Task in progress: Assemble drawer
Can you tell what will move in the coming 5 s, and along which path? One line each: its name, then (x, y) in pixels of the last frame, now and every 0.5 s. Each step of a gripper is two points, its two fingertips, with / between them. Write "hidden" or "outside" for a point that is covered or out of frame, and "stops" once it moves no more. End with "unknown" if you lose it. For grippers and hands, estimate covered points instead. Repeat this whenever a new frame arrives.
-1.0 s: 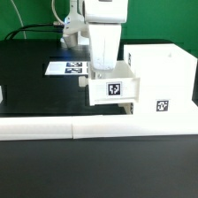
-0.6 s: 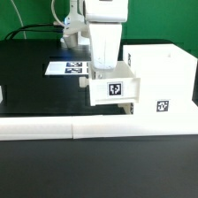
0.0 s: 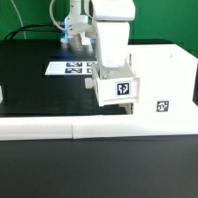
white drawer tray with knob: (119, 83) (118, 82) (119, 83) (119, 82) (119, 82) (117, 82) (117, 82) (117, 82) (117, 82) (128, 82) (151, 81)
white drawer housing box: (160, 80) (159, 79) (160, 79) (160, 80) (160, 80) (157, 80) (156, 80) (156, 80) (156, 80) (157, 80) (159, 80)
robot gripper: (104, 80)/(101, 70) (104, 80)/(101, 69) (105, 80)/(103, 69) (106, 79)/(104, 68) (105, 78)/(103, 66) (99, 68)/(98, 55) (77, 57)/(79, 45) (64, 68)/(68, 55) (72, 84)/(74, 69) (91, 89)/(90, 74) (114, 92)/(110, 76)

